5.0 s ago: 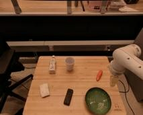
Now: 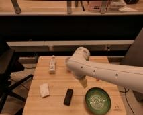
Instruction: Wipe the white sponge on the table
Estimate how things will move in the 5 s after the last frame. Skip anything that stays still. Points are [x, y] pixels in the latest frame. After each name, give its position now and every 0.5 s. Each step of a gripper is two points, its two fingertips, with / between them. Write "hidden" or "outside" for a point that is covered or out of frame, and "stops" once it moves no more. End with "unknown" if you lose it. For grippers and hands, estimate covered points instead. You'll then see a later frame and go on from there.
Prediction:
robot's right gripper: [84, 85]/[72, 72] [80, 85]/[67, 73] [76, 85]/[62, 74] [72, 85]/[58, 75] [69, 86]/[54, 77] [66, 86]/[51, 79] [63, 87]/[47, 81] [60, 88]/[43, 84] [57, 90]/[40, 88] [57, 92]/[40, 92] [56, 94]/[39, 94]

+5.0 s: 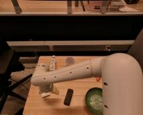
white sponge: [45, 90] [46, 90] [47, 90] [49, 89] [50, 89] [51, 89] [52, 88] [54, 88] [55, 88] [56, 87] [58, 87]
robot's right gripper: [56, 94]/[39, 94] [57, 95]/[40, 96] [58, 95]/[42, 97] [59, 95]/[43, 96] [60, 95]/[44, 96] [60, 95]/[45, 96] [60, 95]/[45, 96] [57, 93]/[50, 94] [56, 91]/[55, 91] [62, 89]/[61, 89] [66, 86]/[65, 86]

